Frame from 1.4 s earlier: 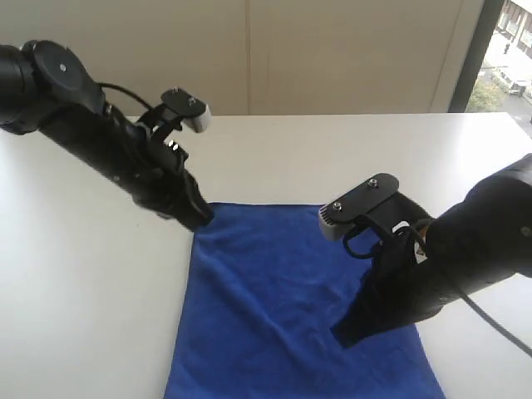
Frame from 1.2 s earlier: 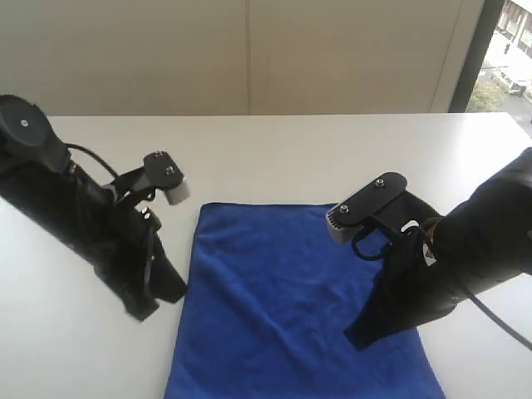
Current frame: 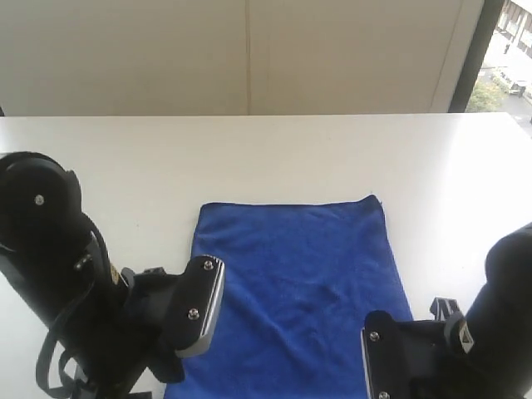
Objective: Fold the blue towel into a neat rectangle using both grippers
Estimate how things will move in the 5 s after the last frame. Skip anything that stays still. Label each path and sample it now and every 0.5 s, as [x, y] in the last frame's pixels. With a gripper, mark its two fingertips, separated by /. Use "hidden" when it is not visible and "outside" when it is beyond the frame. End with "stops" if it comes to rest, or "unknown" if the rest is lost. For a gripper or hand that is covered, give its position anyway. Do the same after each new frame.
blue towel: [298, 309] [298, 309] [298, 309] [296, 308] [285, 302] [275, 295] [274, 285] [277, 274] [276, 269] [271, 261] [268, 256]
robot's left gripper: [172, 377]/outside [174, 381]/outside [178, 386]/outside [178, 393]/outside outside [153, 395]/outside [165, 300]/[167, 306] [169, 235]/[172, 240] [176, 222]/[179, 227] [174, 202]/[177, 206] [171, 208]/[191, 234]
robot's right gripper: outside outside/[421, 378] outside/[425, 397] outside outside [433, 348]/[433, 346] [405, 274]/[405, 272] [388, 237]/[389, 235] [370, 209]/[371, 208] [359, 211]/[360, 210] [358, 237]/[363, 226]

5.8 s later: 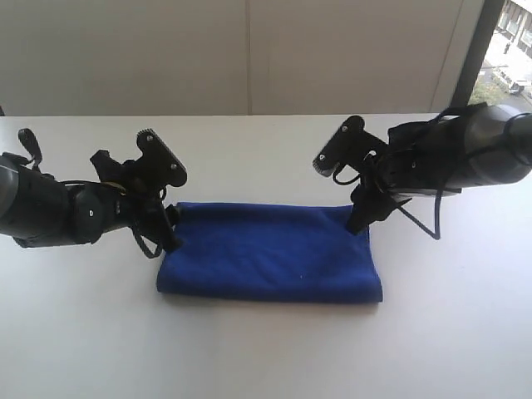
robot's left gripper: [152, 180]/[184, 210] [141, 169]/[144, 170] outside [0, 322]/[4, 324] [0, 322]/[4, 324] outside outside stops
robot's right gripper: [365, 201]/[385, 175] [402, 134]/[402, 134] [492, 277]/[492, 277] [473, 315]/[473, 315] [454, 304]/[454, 304] [454, 304]/[454, 304] [454, 304]/[454, 304] [454, 304]/[454, 304] [454, 304]/[454, 304] outside outside

